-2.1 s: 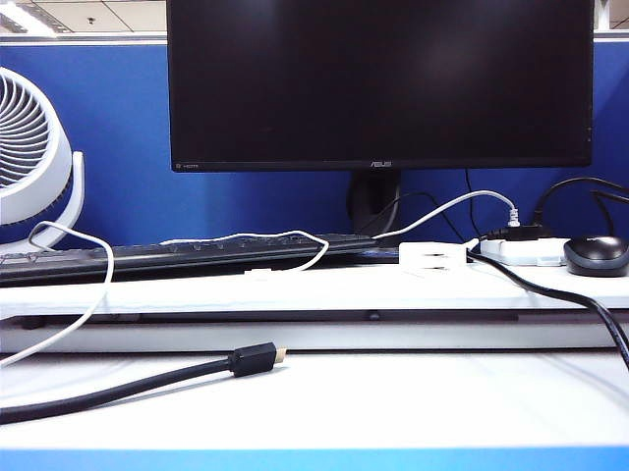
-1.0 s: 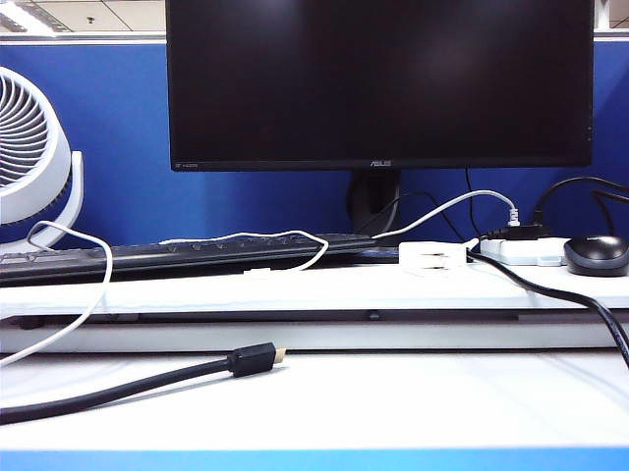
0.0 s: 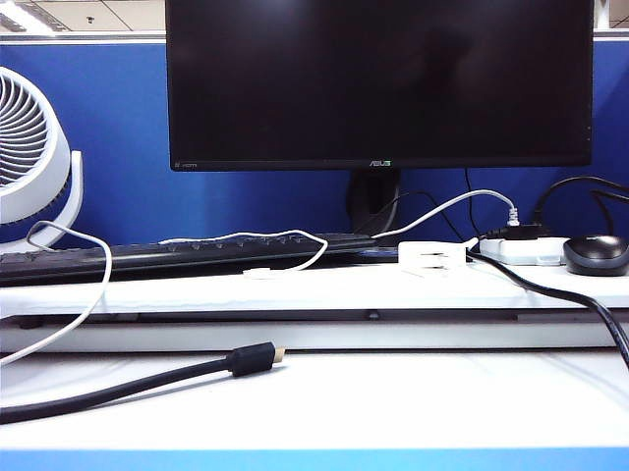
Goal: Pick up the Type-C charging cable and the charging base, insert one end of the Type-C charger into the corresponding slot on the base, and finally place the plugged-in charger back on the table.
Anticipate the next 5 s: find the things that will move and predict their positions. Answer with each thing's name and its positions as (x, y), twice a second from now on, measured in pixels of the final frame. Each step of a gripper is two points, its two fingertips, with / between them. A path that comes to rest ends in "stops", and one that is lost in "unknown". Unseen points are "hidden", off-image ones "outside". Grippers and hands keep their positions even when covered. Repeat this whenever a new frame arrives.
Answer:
white charging base: (432, 259) (432, 259) (432, 259) (432, 259) (431, 251) (427, 208) (433, 35) (437, 6) hidden hidden hidden
left gripper: outside (138, 14)/(139, 8) (142, 13)/(144, 7) (142, 15)/(143, 9) (142, 16)/(143, 9) (143, 17)/(145, 10) (178, 43)/(179, 38) (240, 128)/(243, 122) (267, 184)/(270, 179) (269, 228)/(274, 222) (259, 253)/(264, 247)
right gripper: outside (419, 145)/(424, 147) (398, 217)/(447, 222) (402, 254)/(466, 256) (404, 261)/(464, 261) (412, 214)/(451, 209) (426, 50)/(447, 42) (430, 19)/(450, 12) outside outside outside

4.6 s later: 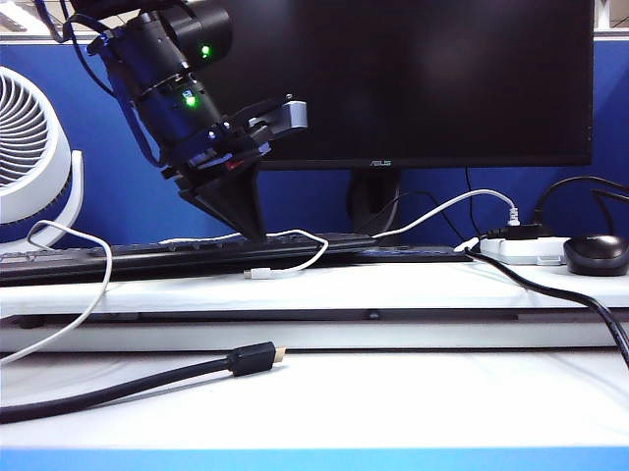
white Type-C cable: (147, 257) (147, 257) (147, 257) (148, 257) (149, 257) (165, 247) (181, 236) (194, 233) (218, 240) (245, 241) (255, 232)
left gripper: (259, 244)/(264, 238) (259, 256)/(264, 250) (261, 269)/(266, 263) (268, 282)/(275, 277) (273, 281)/(280, 276) (306, 186)/(311, 179) (340, 88)/(344, 79) outside outside outside outside

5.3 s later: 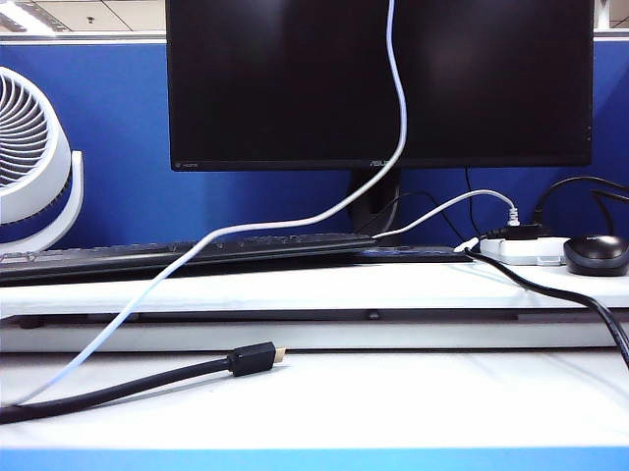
white Type-C cable: (263, 226) (258, 219) (248, 213) (250, 214) (259, 228) (271, 243) (274, 251) (273, 257) (271, 259) (271, 266) (286, 279)

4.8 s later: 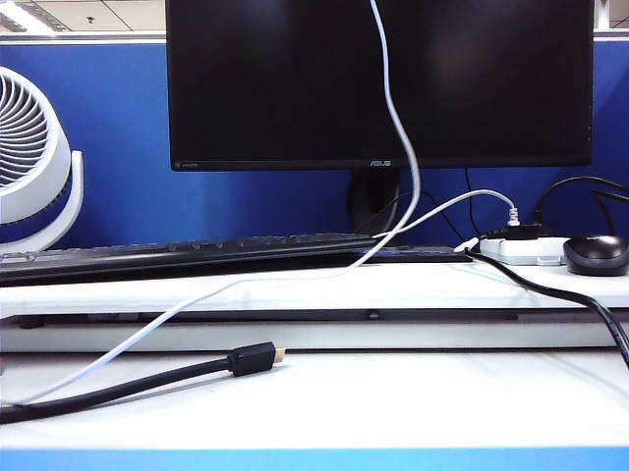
white Type-C cable: (285, 278) (286, 280) (286, 282) (241, 212) (253, 234) (278, 263) (275, 270) (265, 266) (262, 263) (260, 261) (258, 260)

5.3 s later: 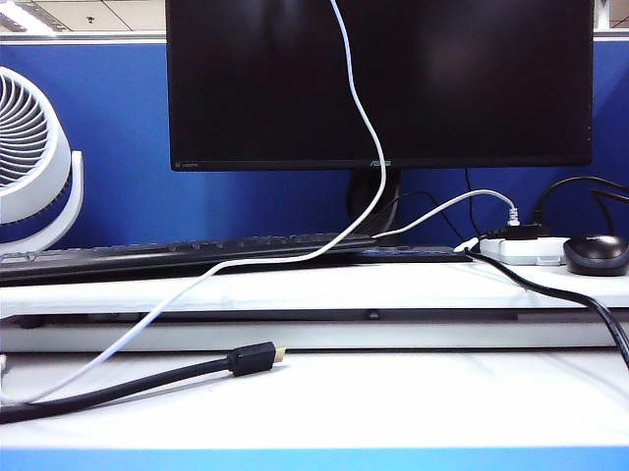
white charging base: hidden hidden hidden hidden hidden hidden (393, 90) (379, 201) (384, 245) (387, 257) (392, 257)
white Type-C cable: (258, 261) (266, 273) (269, 280) (267, 277) (275, 272) (301, 271) (291, 264) (275, 258) (280, 259) (284, 259) (285, 260)
right gripper: outside outside outside outside outside outside outside (371, 208)/(401, 208) (378, 259)/(405, 250) outside outside

